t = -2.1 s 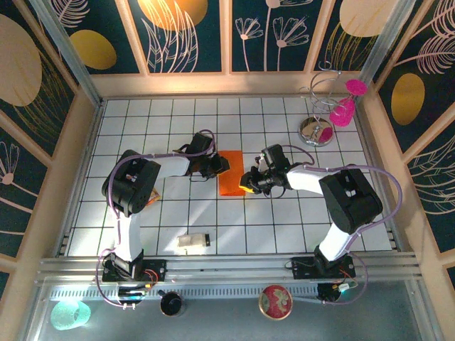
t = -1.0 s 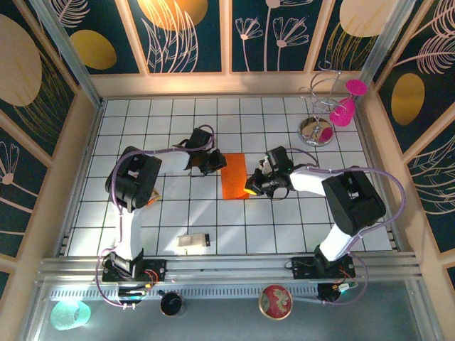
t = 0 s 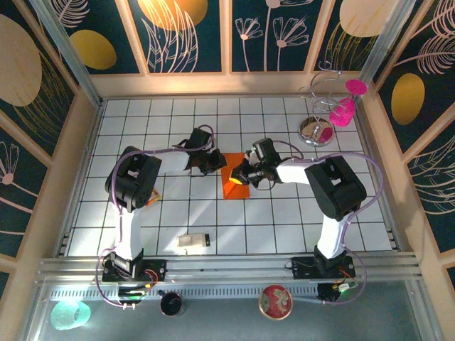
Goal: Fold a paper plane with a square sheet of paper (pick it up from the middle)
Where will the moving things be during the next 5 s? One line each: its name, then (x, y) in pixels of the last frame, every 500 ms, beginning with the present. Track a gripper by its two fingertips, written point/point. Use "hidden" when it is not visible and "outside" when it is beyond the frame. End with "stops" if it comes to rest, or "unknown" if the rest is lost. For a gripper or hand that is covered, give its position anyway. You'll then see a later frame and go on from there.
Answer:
robot's left gripper: (223, 166)/(225, 165) (223, 166)/(225, 165) (223, 166)/(225, 165) (223, 166)/(225, 165) (223, 166)/(225, 165) (223, 166)/(225, 165) (223, 166)/(225, 165) (223, 166)/(225, 165) (223, 166)/(225, 165) (223, 166)/(225, 165) (216, 160)/(222, 156)

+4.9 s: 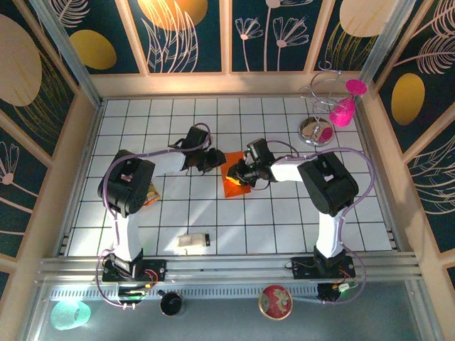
robot's left gripper: (219, 164)/(224, 161) (209, 158)/(216, 154) (217, 167)/(219, 166) (225, 175)/(225, 175) (225, 176)/(225, 176) (224, 177)/(224, 177) (224, 177)/(224, 177) (226, 172)/(226, 172) (231, 182)/(231, 182) (234, 187)/(234, 187) (234, 188)/(234, 188)
robot's right gripper: (227, 177)/(230, 179) (225, 174)/(230, 179) (229, 178)/(231, 179) (230, 179)/(230, 179) (230, 179)/(230, 179) (231, 169)/(231, 169) (233, 174)/(233, 174) stops

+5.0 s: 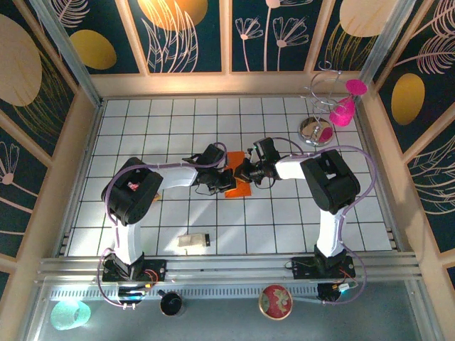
robot's right gripper: (234, 176)/(234, 176) (234, 176)/(234, 176) (235, 176)/(235, 176) (234, 176)/(235, 176) (234, 176)/(234, 176) (235, 175)/(235, 175) (230, 178)/(230, 178) (232, 182)/(232, 182) (250, 167)/(250, 167) (235, 173)/(235, 173) (236, 178)/(236, 178)

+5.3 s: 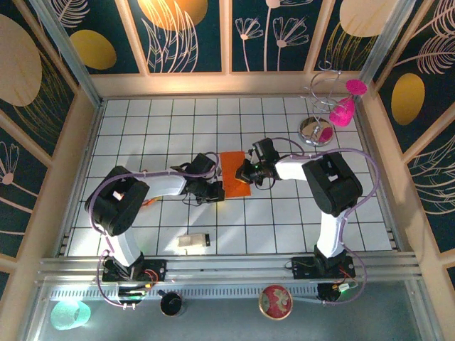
orange folded paper: (235, 175) (235, 174) (235, 173) (234, 172) (234, 171) (234, 165) (233, 142) (229, 141) (230, 141) (230, 143) (209, 137)
robot's left gripper: (222, 200)/(222, 200) (220, 175)/(225, 174) (225, 174)/(230, 171) (224, 175)/(229, 172) (223, 175)/(228, 172) (215, 171)/(221, 166) (219, 153)/(224, 143) (220, 153)/(224, 144) (222, 149)/(224, 145) (223, 150)/(223, 149) (203, 141)/(204, 141)
robot's right gripper: (236, 178)/(236, 178) (237, 165)/(241, 168) (241, 169)/(246, 174) (237, 171)/(242, 176) (233, 170)/(236, 173) (232, 172)/(232, 172) (232, 145)/(232, 145) (229, 143)/(229, 143) (228, 143)/(229, 144) (236, 142)/(238, 145) (266, 135)/(272, 140)

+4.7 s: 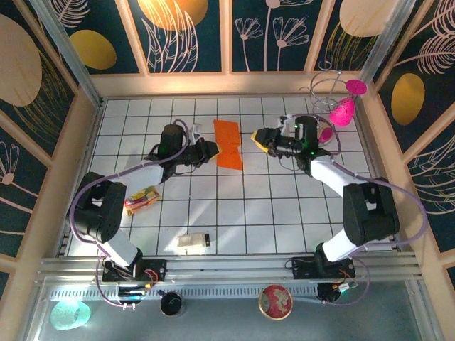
orange folded paper: (228, 145) (196, 131) (203, 151) (205, 153) (208, 155) (210, 157) (225, 170) stops
robot's left gripper: (220, 150)/(221, 150) (194, 138)/(195, 138) (200, 154)/(202, 155) (207, 159)/(219, 158) (172, 155)/(193, 146) (168, 160)/(189, 150) (185, 162)/(200, 152) (199, 179)/(209, 171) (205, 184)/(211, 179) (208, 189)/(213, 185) (215, 185)/(220, 181)
robot's right gripper: (251, 136)/(255, 141) (269, 136)/(276, 141) (274, 140)/(281, 146) (268, 141)/(276, 146) (214, 153)/(220, 155) (208, 160)/(215, 162) (222, 173)/(228, 172) (229, 164)/(233, 166) (230, 170)/(234, 172) stops

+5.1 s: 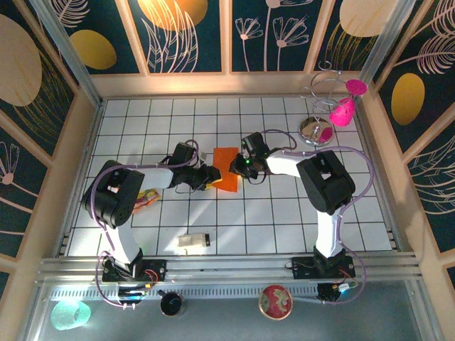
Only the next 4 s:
robot's left gripper: (216, 183)/(221, 179) (215, 174)/(219, 170) (217, 170)/(217, 170) (218, 166)/(219, 165) (218, 166)/(218, 166) (218, 166)/(218, 166) (218, 166)/(218, 166) (215, 168)/(218, 164) (213, 156)/(217, 153)
robot's right gripper: (231, 171)/(234, 172) (231, 170)/(234, 172) (228, 165)/(236, 168) (217, 170)/(229, 165) (217, 181)/(228, 171) (218, 185)/(227, 173) (221, 178)/(226, 171) (222, 178)/(222, 178) (219, 186)/(220, 186)

